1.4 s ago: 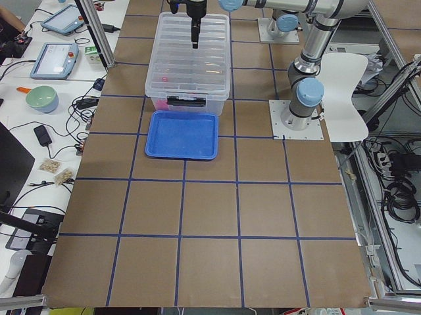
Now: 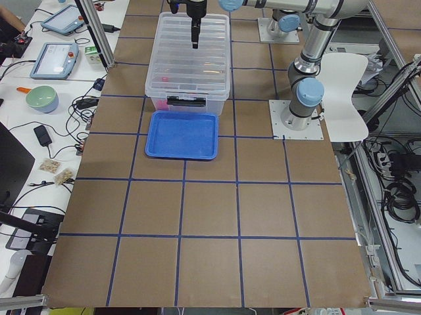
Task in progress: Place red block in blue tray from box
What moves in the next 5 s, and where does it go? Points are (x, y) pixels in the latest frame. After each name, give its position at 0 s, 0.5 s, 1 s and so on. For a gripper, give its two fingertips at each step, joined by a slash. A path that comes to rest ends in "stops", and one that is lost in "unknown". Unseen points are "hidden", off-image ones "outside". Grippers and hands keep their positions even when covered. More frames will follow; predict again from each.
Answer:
clear plastic box lid: (190, 52) (190, 51) (190, 51) (190, 50) (190, 47) (190, 45) (190, 44) (191, 44) (191, 43) (191, 39) (191, 35)
robot's right gripper: (197, 11)/(199, 2) (193, 18)/(195, 9) (191, 21)/(193, 12) (190, 20)/(192, 11) (190, 16)/(191, 7) (190, 13)/(192, 5) (192, 14)/(194, 5) (195, 13)/(196, 4) (196, 12)/(196, 2) (196, 9)/outside (196, 5)/outside

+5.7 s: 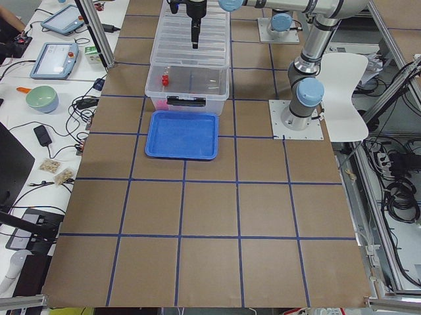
robot's left gripper: (195, 49)/(197, 37) (195, 49)/(197, 37) (196, 50)/(197, 37) (195, 57)/(197, 45) (196, 82)/(199, 69) (199, 89)/(202, 75) (198, 96)/(201, 83) (198, 99)/(201, 86) (198, 101)/(200, 88) (197, 103)/(200, 90) (197, 106)/(199, 93)
robot's right gripper: (197, 2)/outside (198, 1)/outside outside outside outside stops

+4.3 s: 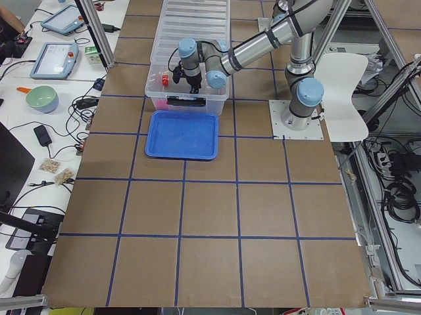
red block: hidden hidden hidden hidden hidden hidden (184, 90) (182, 76) (179, 84) (177, 105) (178, 120)
robot's left gripper: (197, 102)/(200, 89) (197, 106)/(199, 92) (197, 105)/(199, 92) (197, 106)/(199, 94) (196, 104)/(197, 97) (195, 102)/(196, 97) (192, 95)/(193, 91) (190, 81)/(191, 76) (186, 84)/(187, 79) (183, 115)/(184, 109) (181, 135)/(183, 130)

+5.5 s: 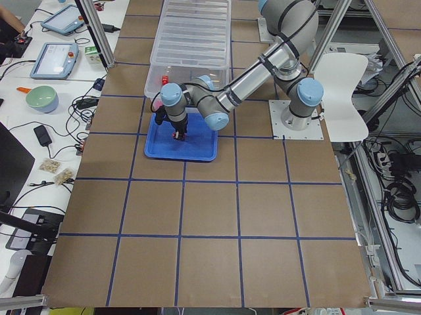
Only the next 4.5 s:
clear plastic box lid: (193, 30) (192, 34) (191, 39) (191, 43) (190, 48) (190, 51) stops
robot's left gripper: (183, 140)/(185, 133) (176, 136)/(182, 121) (178, 105)/(184, 89) (187, 65)/(193, 52) (199, 52)/(203, 39) (196, 50)/(199, 37) (200, 50)/(203, 38) (202, 50)/(204, 38) (201, 50)/(204, 38) (203, 54)/(205, 42)
robot's right gripper: outside (197, 1)/outside (195, 6)/outside (194, 11)/(195, 2) (195, 14)/(195, 5) (195, 15)/(195, 6) (193, 11)/(193, 2) outside outside outside

